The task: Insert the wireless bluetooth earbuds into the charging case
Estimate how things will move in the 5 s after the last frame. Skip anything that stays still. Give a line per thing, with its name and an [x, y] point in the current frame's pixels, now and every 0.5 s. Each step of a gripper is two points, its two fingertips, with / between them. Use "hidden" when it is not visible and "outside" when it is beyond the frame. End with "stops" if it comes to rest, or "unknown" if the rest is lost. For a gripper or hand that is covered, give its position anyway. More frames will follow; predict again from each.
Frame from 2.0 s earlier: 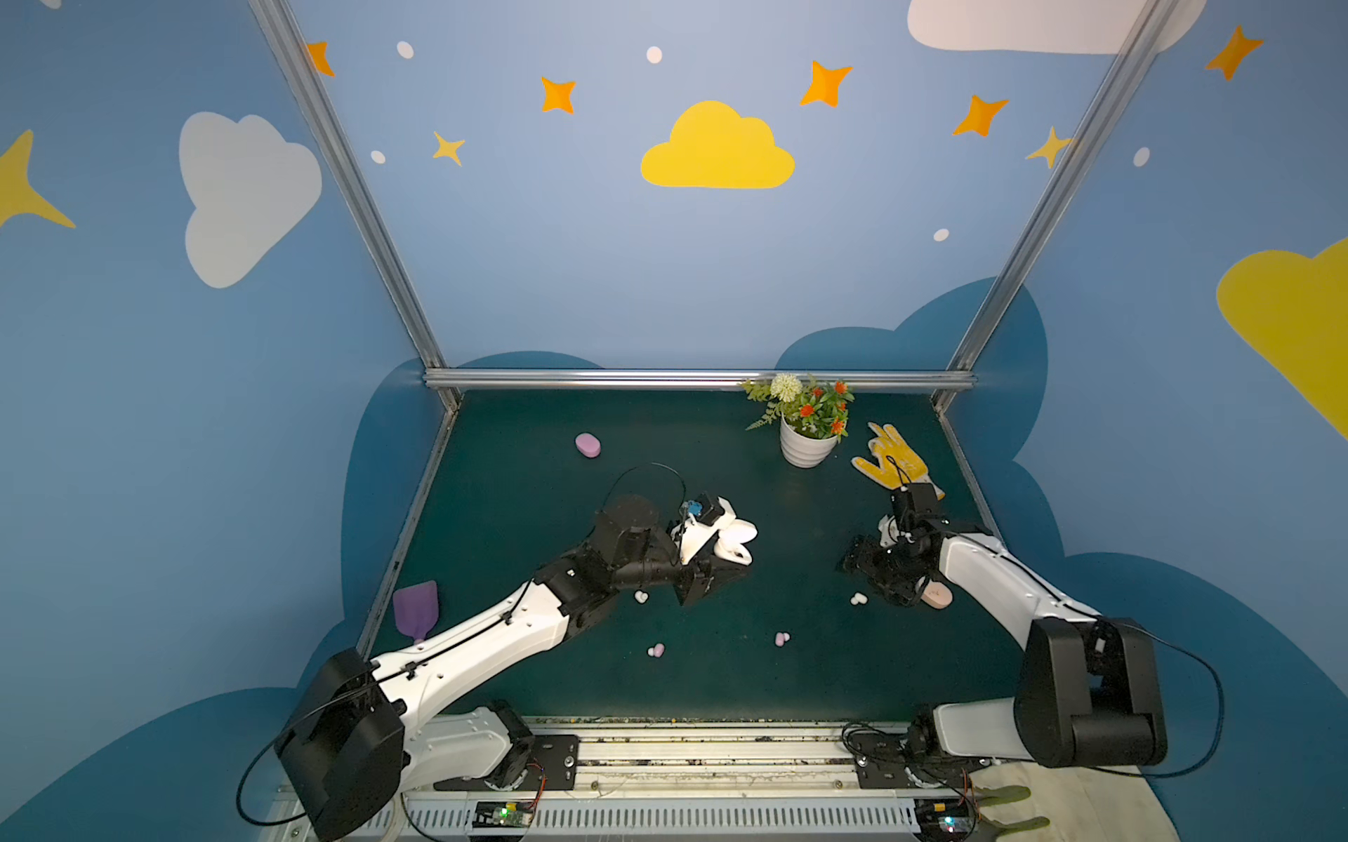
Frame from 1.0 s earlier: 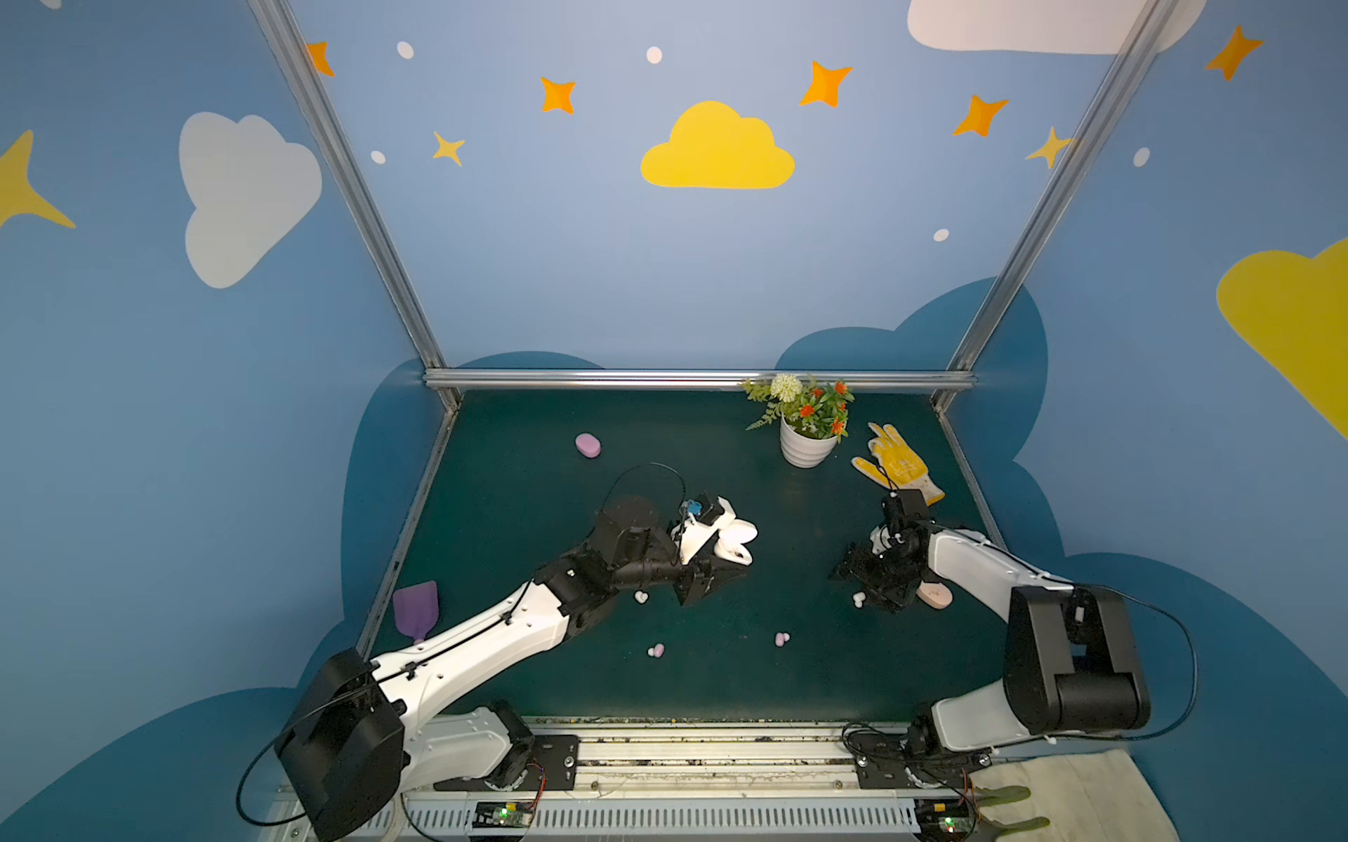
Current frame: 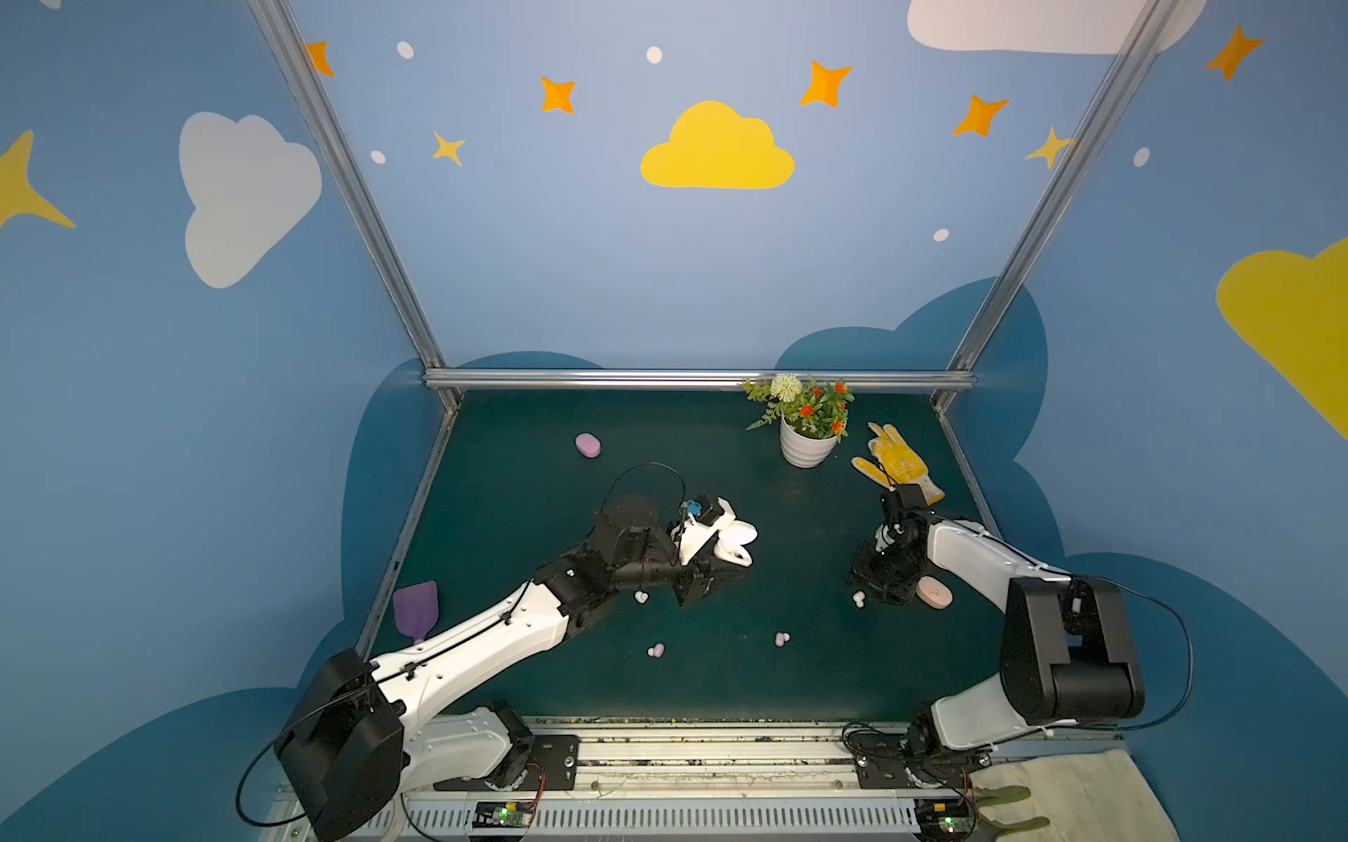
white charging case: [735, 541] [735, 541] [735, 541] [735, 541] [735, 541] [735, 541] [742, 544] [754, 530] [765, 518] stops
white earbud: [859, 600] [859, 600] [859, 600] [861, 600] [859, 601] [849, 602] [826, 560] [805, 530] [784, 521] [774, 519] [772, 518]
left gripper: [746, 568]/[739, 552] [746, 568]/[739, 552] [746, 568]/[739, 552] [746, 568]/[739, 552] [746, 568]/[739, 552] [746, 568]/[739, 552] [753, 572]/[748, 555] [766, 559]/[760, 542] [777, 547]/[771, 532] stops
right gripper: [853, 587]/[853, 573] [858, 594]/[853, 580] [864, 601]/[853, 588] [868, 602]/[855, 589] [864, 602]/[854, 591] [853, 600]/[847, 592] [828, 560]/[826, 551] [803, 530]/[801, 521] [784, 519]/[784, 512] [775, 514]/[775, 508] [772, 514]/[772, 507]

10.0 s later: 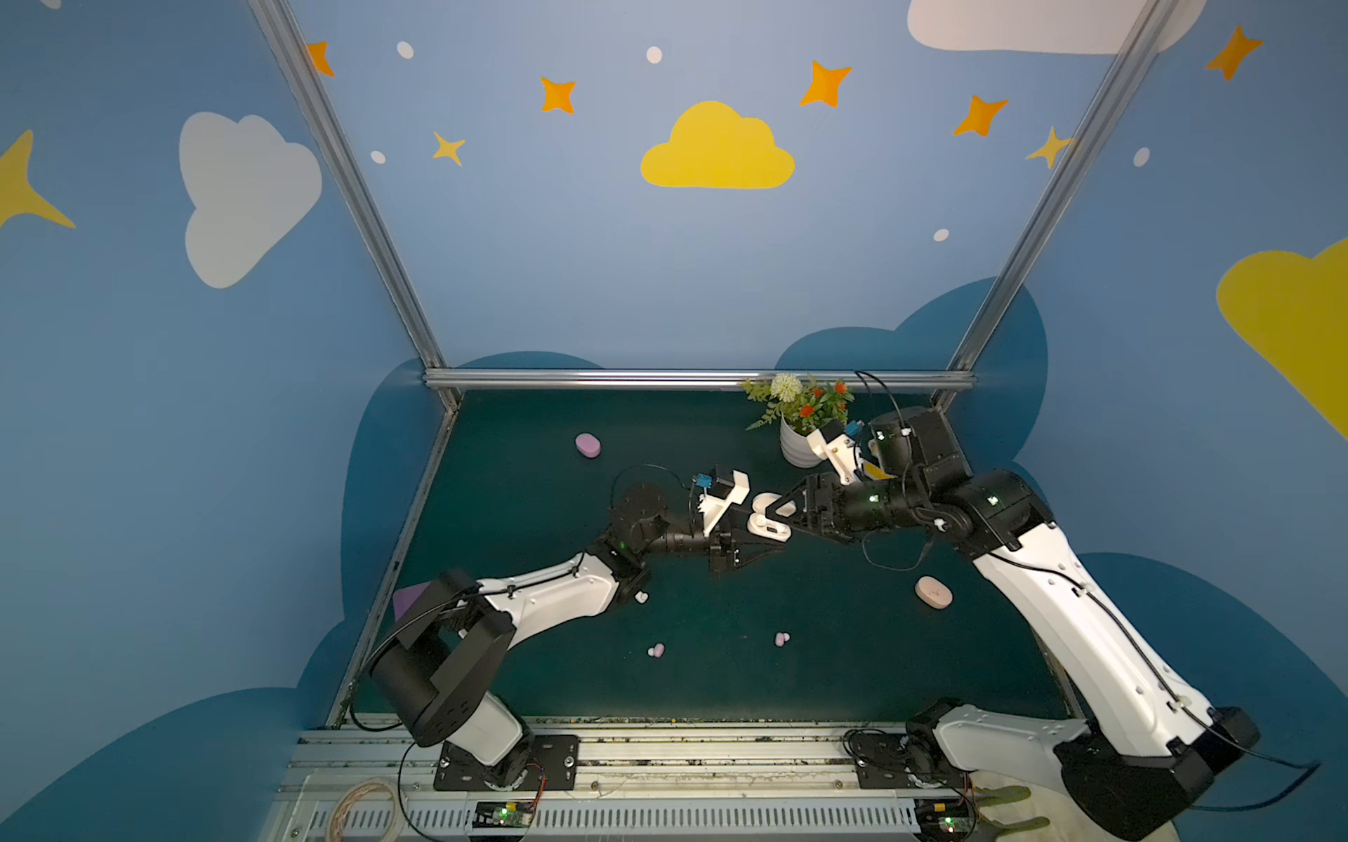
white charging case: [769, 516] [699, 482] [630, 448] [606, 448] [596, 448] stops
left gripper: [781, 547]/[775, 530] [714, 509]/[705, 496] [647, 472]/[634, 461] [624, 470]/[611, 459] [614, 469]/[601, 459] stops
right gripper: [767, 518]/[769, 505] [727, 563]/[726, 553] [687, 608]/[682, 600] [657, 604]/[648, 592] [646, 601]/[634, 589] [649, 597]/[638, 587] [657, 594]/[647, 585] [649, 592]/[638, 583] [647, 599]/[635, 589] stops

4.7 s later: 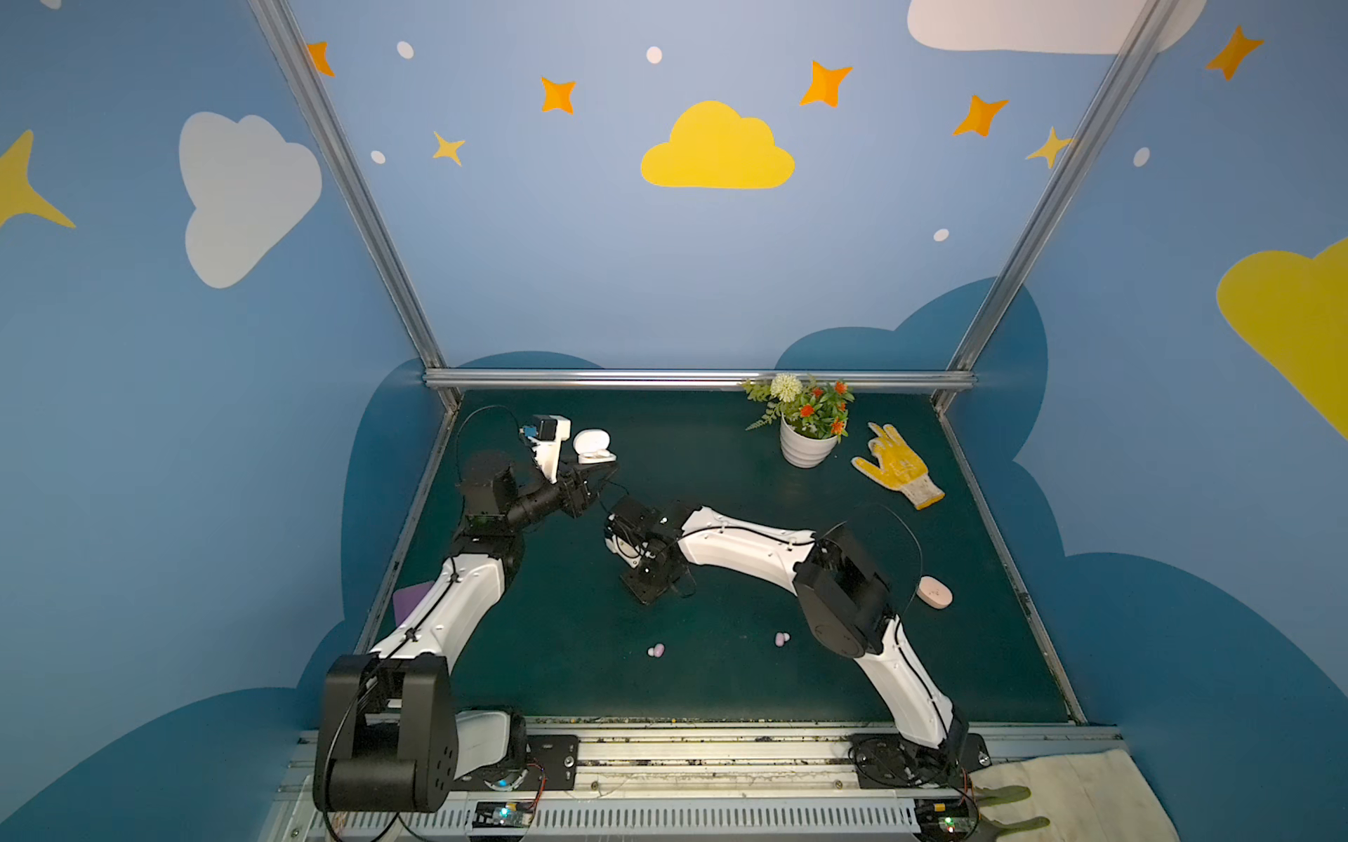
white charging case: [594, 446] [594, 446] [594, 446] [605, 450] [651, 471] [717, 498] [750, 500] stops
left gripper: [611, 467]/[598, 457] [611, 467]/[598, 457] [611, 467]/[598, 457] [624, 472]/[611, 461] [669, 493]/[657, 481] [733, 522]/[723, 508] [763, 526]/[755, 511] stops
right gripper: [644, 604]/[632, 594] [642, 604]/[634, 596] [641, 604]/[636, 597] [677, 593]/[673, 587] [720, 553]/[717, 546] [745, 514]/[743, 507] [745, 498]/[745, 492] [737, 500]/[737, 494] [735, 497]/[735, 490] [737, 495]/[737, 489] [746, 488]/[746, 482]

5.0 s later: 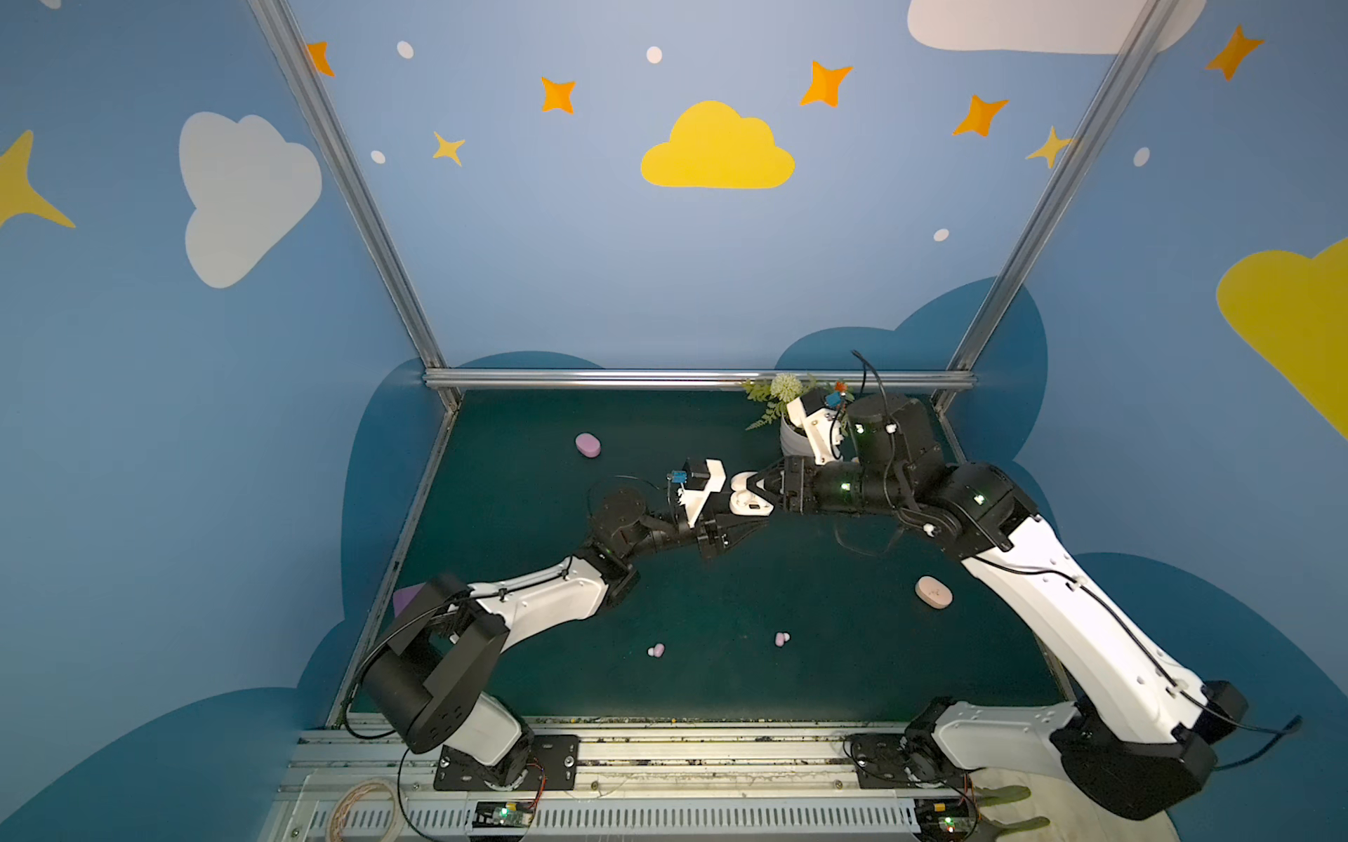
white charging case: [750, 495] [750, 495] [752, 496] [750, 502] [748, 507] [746, 516] [747, 518] [757, 520] [785, 529] [867, 577] [893, 590]
left gripper: [762, 520]/[754, 507] [762, 520]/[754, 507] [762, 522]/[754, 507] [762, 524]/[753, 510] [761, 527]/[752, 514] [760, 533]/[752, 520] [760, 534]/[752, 520] [760, 542]/[748, 528] [757, 556]/[736, 547] [736, 554]/[718, 549] [731, 548]/[714, 544]
right gripper: [746, 488]/[746, 482] [732, 494]/[732, 487] [751, 473]/[751, 466] [752, 484]/[753, 475] [747, 505]/[749, 493] [739, 515]/[743, 499] [739, 521]/[742, 502] [747, 524]/[750, 507] [770, 532]/[777, 515] [856, 579]/[861, 562] [884, 591]/[887, 574]

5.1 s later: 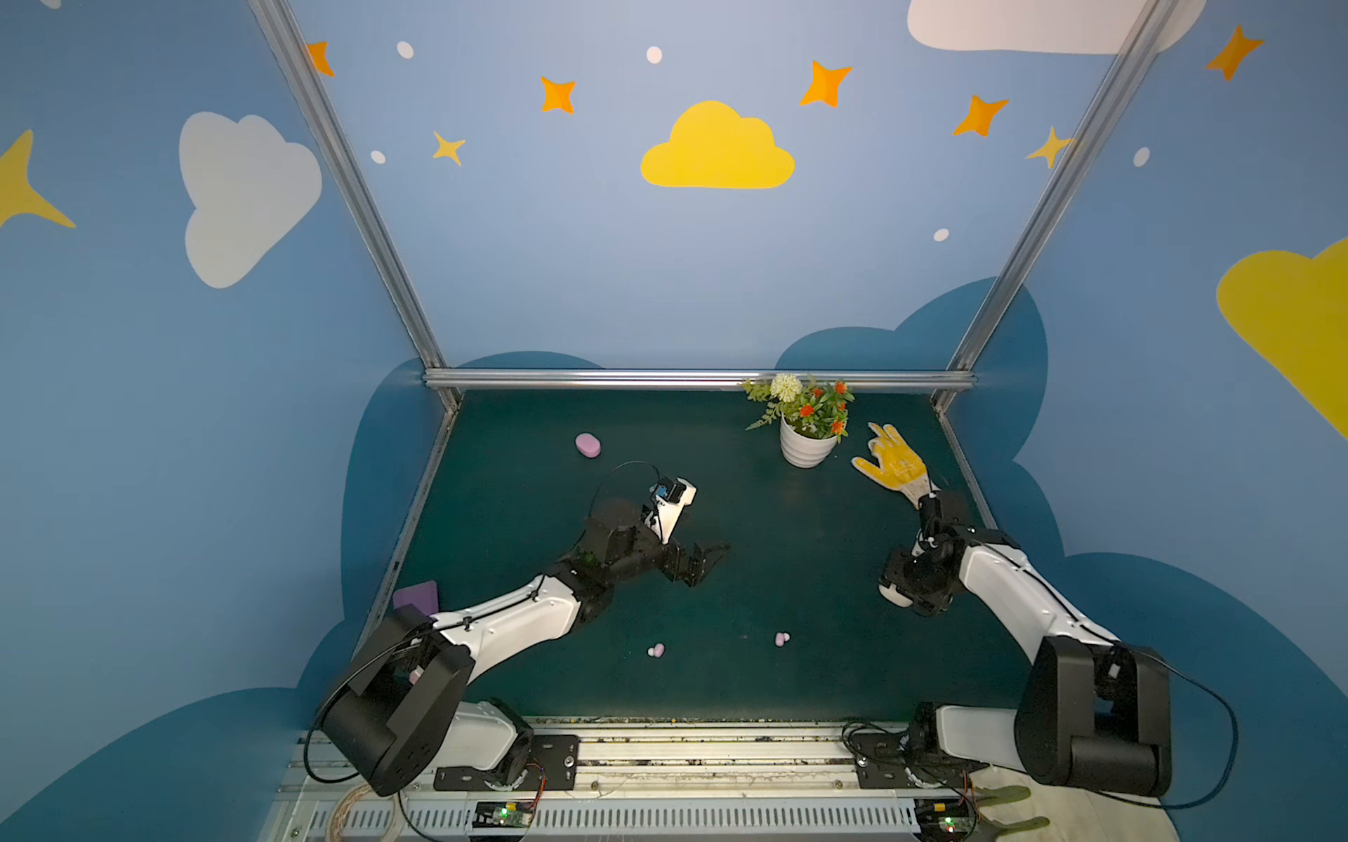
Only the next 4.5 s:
left gripper: [731, 547]/[714, 543] [730, 540]/[713, 538] [715, 527]/[703, 523] [672, 490]/[670, 479] [621, 443]/[617, 419] stops
right gripper: [887, 592]/[889, 575] [886, 599]/[880, 581] [878, 588]/[868, 571] [847, 559]/[850, 544] [829, 552]/[833, 539] [828, 546]/[832, 533] [828, 537]/[832, 525] stops

